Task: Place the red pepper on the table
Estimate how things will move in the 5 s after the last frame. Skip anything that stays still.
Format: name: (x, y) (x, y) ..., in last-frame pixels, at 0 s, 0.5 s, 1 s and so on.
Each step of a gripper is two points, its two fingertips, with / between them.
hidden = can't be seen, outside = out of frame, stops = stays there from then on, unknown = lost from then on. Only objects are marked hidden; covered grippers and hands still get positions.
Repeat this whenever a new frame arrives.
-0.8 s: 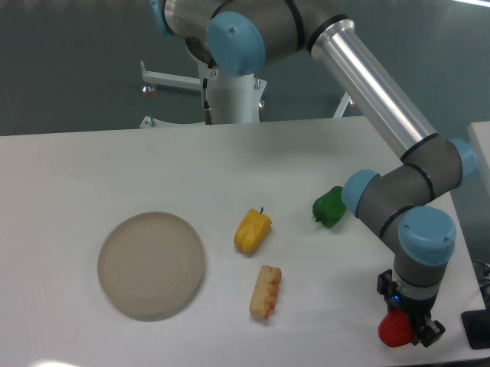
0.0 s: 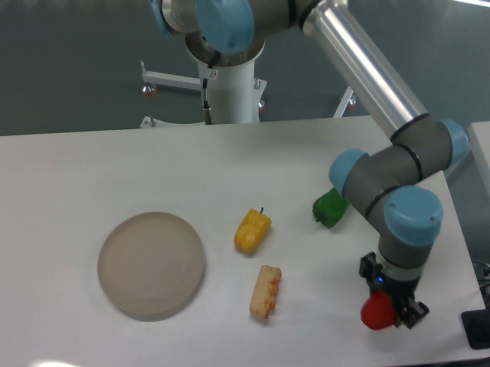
red bell pepper: (380, 310) (354, 249) (361, 229) (338, 248) (326, 253) (313, 258) (308, 260) stops
gripper: (395, 318)/(377, 298) (368, 264)/(350, 245) (376, 238)/(359, 220) (350, 257)/(330, 242) (331, 264)/(312, 249) (323, 267)/(304, 251) (321, 266)/(302, 251) (322, 267)/(301, 250) (326, 270)/(298, 246) (330, 270)/(298, 244) (355, 263)/(321, 237)

